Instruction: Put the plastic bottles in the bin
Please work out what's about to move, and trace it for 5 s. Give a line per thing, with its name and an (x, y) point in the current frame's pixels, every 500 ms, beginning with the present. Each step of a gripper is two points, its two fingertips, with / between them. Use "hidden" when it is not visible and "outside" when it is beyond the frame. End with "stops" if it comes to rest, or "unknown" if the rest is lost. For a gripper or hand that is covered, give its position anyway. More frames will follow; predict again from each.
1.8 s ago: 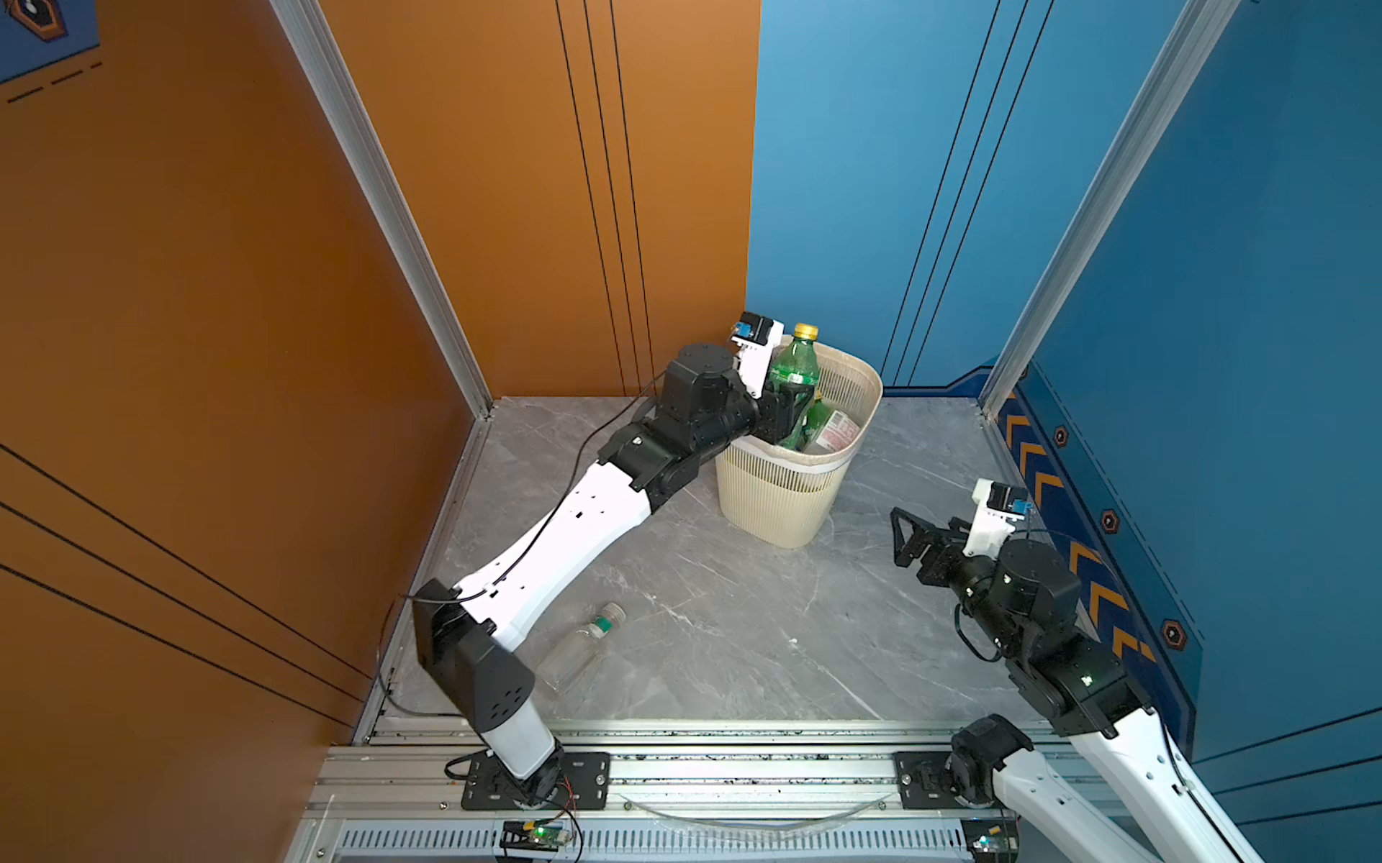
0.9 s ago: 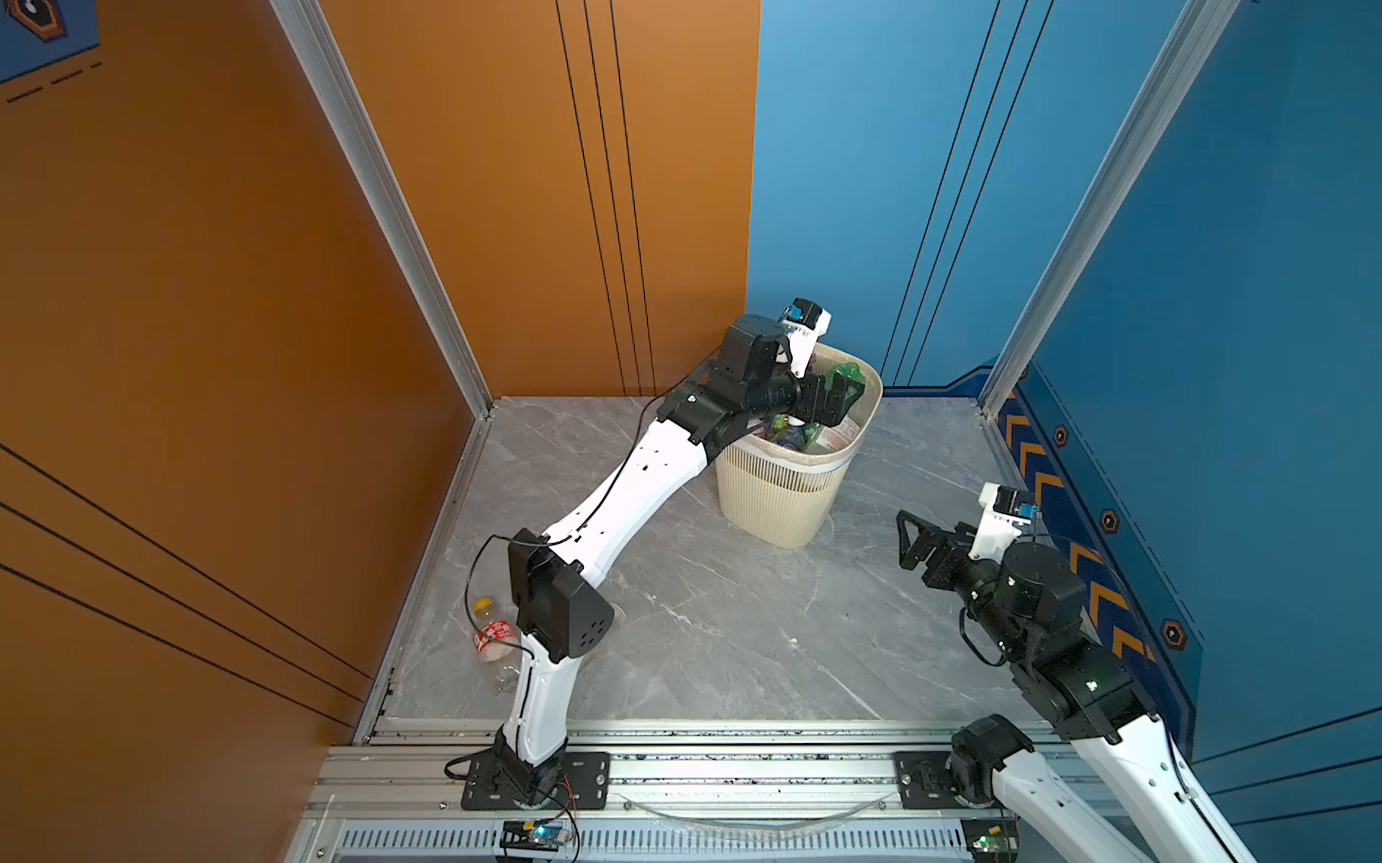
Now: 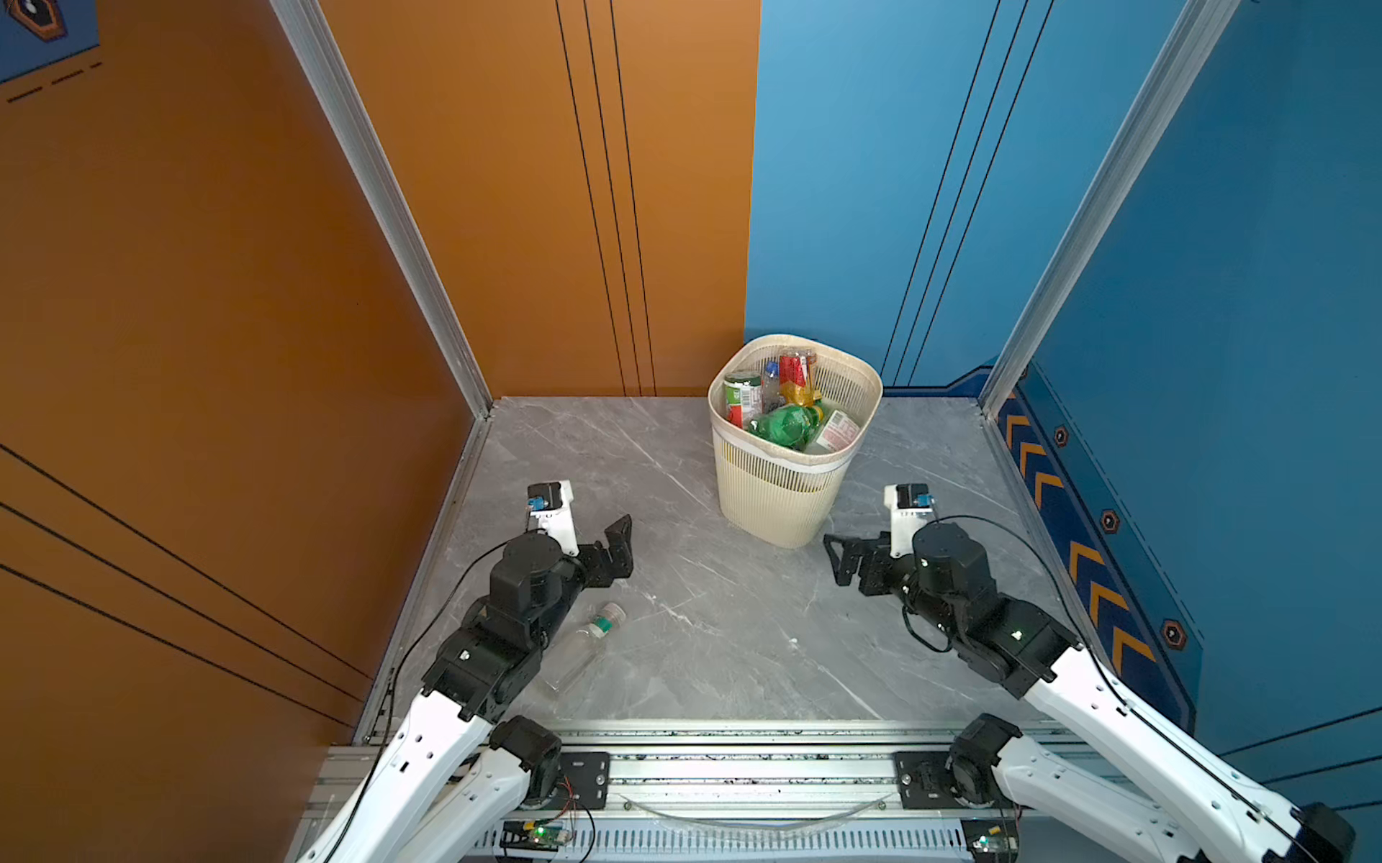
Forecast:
clear bottle with teal neck label: (577, 647) (577, 647) (577, 647) (576, 649) (575, 657) (587, 649) (644, 589) (737, 470) (810, 382) (834, 393) (836, 413)
robot's left gripper: (571, 522)/(629, 520) (533, 544)/(592, 531) (503, 563)/(563, 541) (485, 567)/(543, 538) (485, 567)/(542, 538) (486, 568)/(542, 538) (495, 568)/(548, 537) (509, 567)/(557, 536) (510, 566)/(558, 535) (512, 570)/(560, 539) (517, 577)/(565, 546)
robot's right gripper: (826, 538)/(879, 536) (671, 623)/(698, 567) (609, 673)/(606, 608) (586, 686)/(573, 625) (574, 693)/(558, 633) (578, 671)/(572, 635) (644, 624)/(651, 590) (709, 500)/(735, 474) (803, 370)/(838, 369) (809, 354)/(865, 365) (876, 380)/(934, 396)

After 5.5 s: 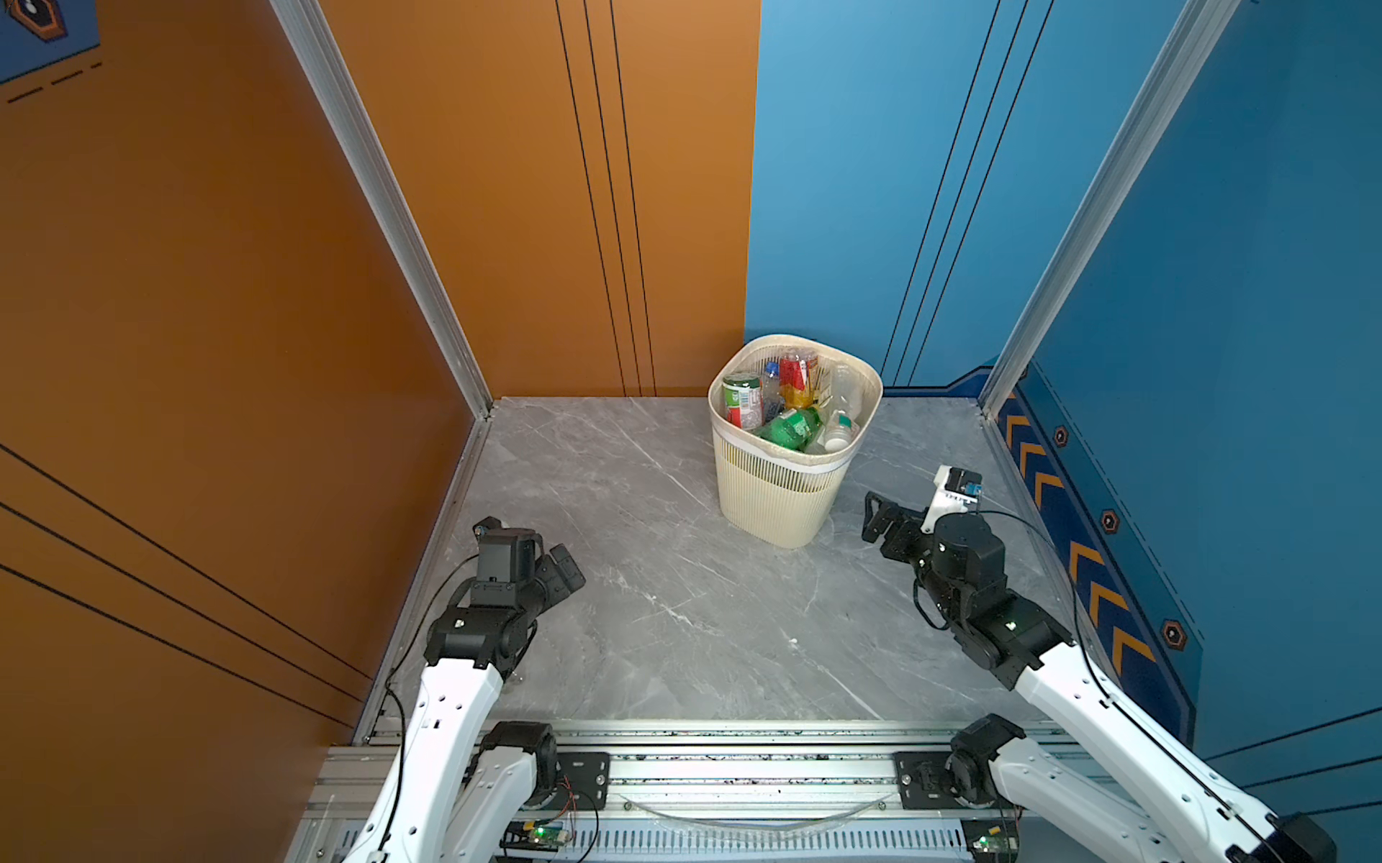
red-label bottle with yellow cap: hidden hidden hidden hidden hidden (704, 423) (739, 408) (784, 390) (804, 405) stops
robot's left gripper: (517, 593)/(569, 561) (464, 659)/(517, 614) (473, 664)/(519, 619) (508, 637)/(533, 612) (561, 557)/(588, 539) (669, 455)/(702, 453) (755, 375)/(788, 381) (774, 367)/(828, 378) (677, 394)/(739, 411) (519, 558)/(580, 549) (525, 548)/(579, 542)
robot's right gripper: (870, 496)/(923, 511) (908, 496)/(956, 519) (911, 508)/(956, 534) (909, 508)/(954, 534) (907, 507)/(951, 534) (911, 508)/(954, 535) (914, 515)/(958, 542) (916, 516)/(960, 543) (913, 513)/(960, 538) (921, 548)/(982, 562) (895, 541)/(951, 544)

